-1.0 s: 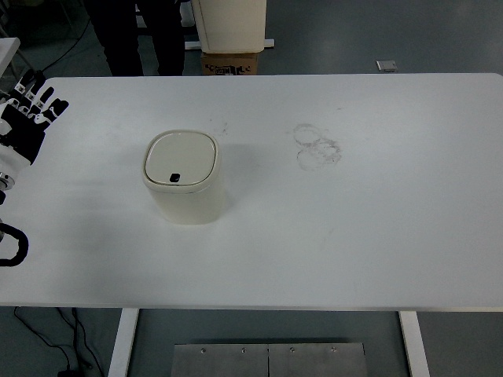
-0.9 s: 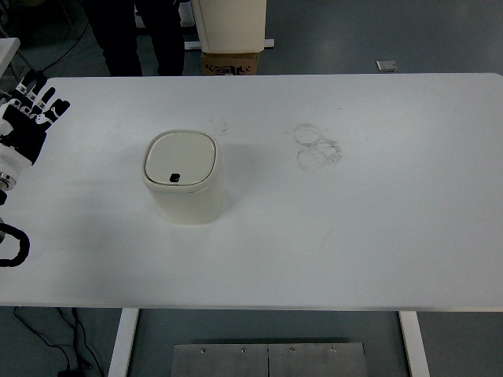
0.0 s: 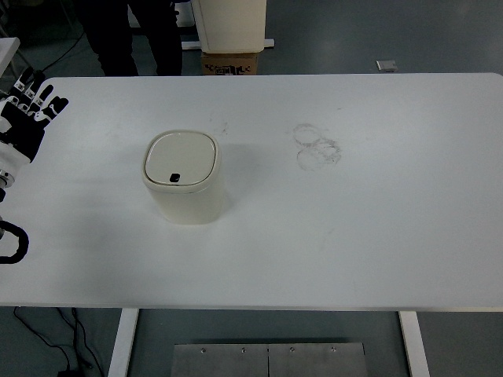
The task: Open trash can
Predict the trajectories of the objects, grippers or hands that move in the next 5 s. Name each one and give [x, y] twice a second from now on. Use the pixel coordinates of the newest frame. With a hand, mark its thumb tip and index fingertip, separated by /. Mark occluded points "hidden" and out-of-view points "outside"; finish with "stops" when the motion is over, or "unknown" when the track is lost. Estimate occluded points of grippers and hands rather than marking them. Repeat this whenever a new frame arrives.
black and white robot hand: [66, 101]/[51, 87] [57, 86]/[41, 70] [93, 68]/[81, 63] [118, 84]/[110, 71] [143, 100]/[140, 80] [161, 111]/[160, 85] [167, 117]/[167, 90] [168, 135]/[171, 106] [160, 169]/[172, 134] [154, 196]/[173, 157] [152, 205]/[171, 165]

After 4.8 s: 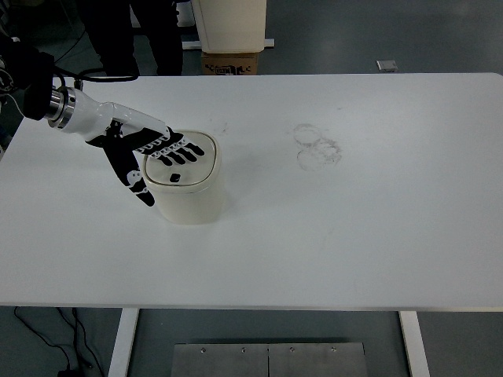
small cream trash can: [183, 177] [184, 177] [184, 177] [183, 174] [183, 167] stops
black and white robot hand: [152, 204]/[171, 164] [152, 207]/[171, 167] [151, 206]/[169, 167] [149, 178]/[168, 138] [135, 129]/[143, 100] [100, 98]/[100, 80] [61, 85]/[59, 70] [38, 89]/[31, 77] [22, 92]/[12, 81] [24, 98]/[13, 88] [34, 104]/[24, 95]

